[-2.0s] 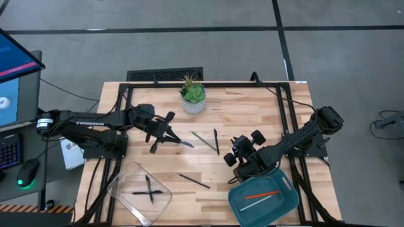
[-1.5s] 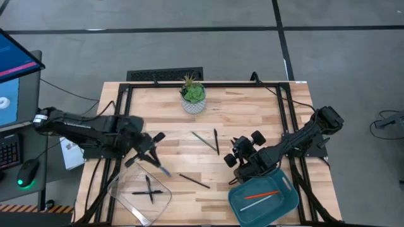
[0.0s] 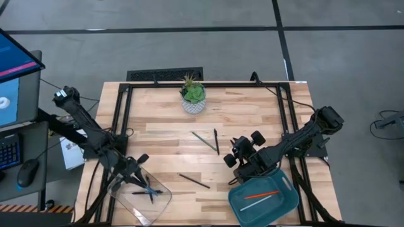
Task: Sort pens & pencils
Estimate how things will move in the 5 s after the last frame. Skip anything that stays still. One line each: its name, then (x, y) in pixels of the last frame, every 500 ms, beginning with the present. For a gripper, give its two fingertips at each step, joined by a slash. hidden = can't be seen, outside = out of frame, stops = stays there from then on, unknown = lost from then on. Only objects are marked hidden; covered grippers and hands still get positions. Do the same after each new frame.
blue pen: (148, 189) (146, 189) (148, 190) (143, 198) (138, 203) stops
robot's left gripper: (146, 186)/(146, 187) (145, 189)/(144, 189) (145, 188)/(144, 189) (147, 187)/(145, 189) (160, 164)/(160, 166) (168, 148)/(168, 150) (171, 140)/(171, 142) (172, 145)/(172, 147) stops
robot's right gripper: (230, 140)/(233, 138) (230, 140)/(233, 138) (230, 140)/(233, 138) (230, 140)/(233, 138) (230, 138)/(233, 136) (229, 131)/(232, 129) (224, 128)/(227, 126) (226, 127)/(229, 126) (221, 144)/(224, 142) (219, 141)/(222, 140) (217, 140)/(221, 139)

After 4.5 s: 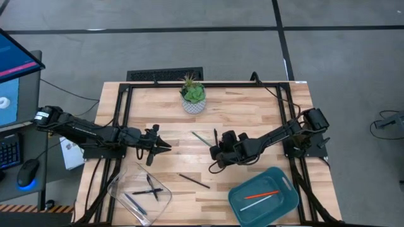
black pen: (217, 142) (217, 142) (217, 142) (217, 142) (217, 142) (217, 142) (216, 141) (216, 138) (217, 129) (218, 121) (219, 115)
robot's right gripper: (219, 141)/(222, 140) (217, 140)/(221, 139) (215, 147)/(220, 144) (216, 145)/(220, 143) (215, 146)/(220, 143) (216, 145)/(219, 143) (216, 145)/(219, 144) (217, 145)/(219, 144) (218, 141)/(220, 140) (215, 132)/(217, 131) (222, 117)/(225, 115)

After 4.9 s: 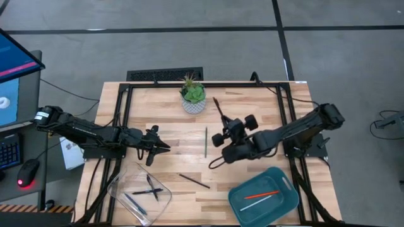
black pen: (220, 112) (218, 129) (219, 148) (219, 152) (218, 156) (201, 165) (196, 162) (194, 155) (190, 151) stops
robot's left gripper: (171, 148)/(171, 150) (171, 148)/(171, 150) (171, 148)/(171, 150) (172, 144)/(172, 146) (172, 145)/(172, 147) (174, 143)/(173, 145) (171, 149)/(170, 151) (170, 148)/(169, 152) (185, 152)/(184, 157) stops
robot's right gripper: (222, 118)/(224, 116) (221, 128)/(223, 126) (224, 154)/(225, 151) (225, 163)/(226, 160) (223, 161)/(225, 158) (207, 169)/(208, 166) (203, 166)/(204, 163) (200, 159)/(201, 156) (198, 156)/(199, 153) stops

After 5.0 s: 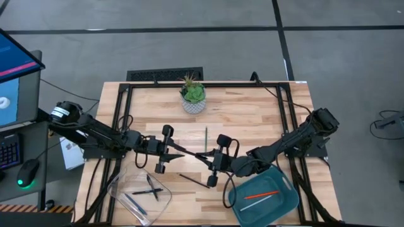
robot's left gripper: (186, 150)/(185, 155) (187, 149)/(186, 154) (188, 150)/(187, 155) (188, 151)/(187, 156) (190, 153)/(189, 159) (190, 155)/(189, 157) stops
robot's right gripper: (196, 156)/(197, 153) (196, 156)/(196, 153) (196, 156)/(197, 153) (196, 156)/(197, 153) (195, 157)/(196, 154) (195, 157)/(196, 154) (195, 158)/(196, 155) (194, 161)/(196, 153) (195, 168)/(197, 156) (203, 159)/(208, 148) (212, 155)/(220, 146)

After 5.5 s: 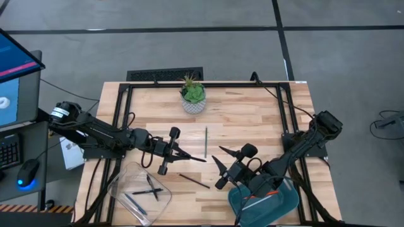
black pen: (191, 158) (189, 164) (185, 172) (180, 179) (172, 183) (162, 185) (153, 184) (141, 191) (138, 192) (138, 192) (137, 195)
robot's left gripper: (190, 157)/(190, 158) (189, 161)/(189, 162) (184, 171)/(183, 172) (180, 178)/(180, 179) (173, 182)/(173, 183) (164, 185)/(163, 186) (155, 184)/(155, 185) (145, 189)/(145, 190) (142, 191)/(141, 192) (143, 189)/(141, 192) (145, 183)/(144, 187)

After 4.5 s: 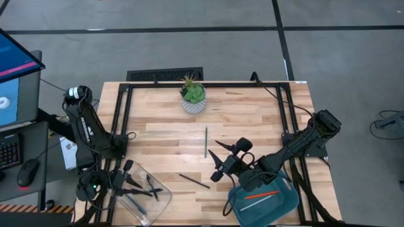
black pen: (138, 192) (137, 195) (136, 199) stops
robot's left gripper: (143, 189)/(141, 192) (145, 183)/(144, 187) (156, 161)/(156, 165) (169, 156)/(170, 160) (179, 159)/(179, 162) (188, 161)/(187, 164) (188, 170)/(187, 173) (188, 171)/(186, 174) (189, 167)/(188, 170) (192, 175)/(190, 178) (191, 174)/(190, 177)
robot's right gripper: (209, 150)/(216, 140) (209, 149)/(216, 140) (203, 143)/(210, 134) (204, 138)/(211, 131) (209, 135)/(217, 128) (210, 136)/(218, 129) (213, 137)/(220, 130) stops

